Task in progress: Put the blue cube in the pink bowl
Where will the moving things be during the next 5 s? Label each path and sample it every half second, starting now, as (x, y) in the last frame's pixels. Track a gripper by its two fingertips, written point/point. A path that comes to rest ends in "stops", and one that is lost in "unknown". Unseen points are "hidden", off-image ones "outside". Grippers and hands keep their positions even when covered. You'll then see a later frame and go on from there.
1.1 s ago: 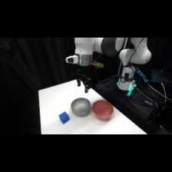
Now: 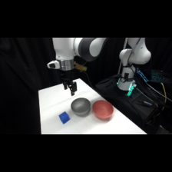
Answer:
blue cube: (64, 118) (64, 118) (64, 118) (64, 118) (64, 118) (64, 118) (64, 118) (64, 117) (64, 113) (63, 109) (65, 104)
gripper: (66, 89)/(73, 95) (58, 91)/(63, 97) (54, 98)/(59, 105) (56, 105)/(61, 112) (59, 110)/(64, 117) (61, 112)/(67, 119) (63, 112)/(68, 119) (64, 115)/(67, 119) (64, 115)/(67, 119) (64, 110)/(67, 113) (64, 101)/(67, 105)

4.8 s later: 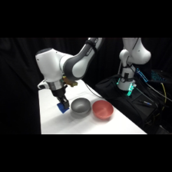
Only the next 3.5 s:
blue cube: (63, 107) (69, 100) (81, 98) (90, 97) (97, 98) (100, 101) (102, 105) (103, 109)
gripper: (63, 105)/(66, 108) (68, 98)/(72, 101) (80, 96)/(84, 99) (90, 95)/(95, 98) (96, 97)/(101, 100) (99, 99)/(104, 102) (100, 104)/(105, 107) (99, 103)/(108, 109)

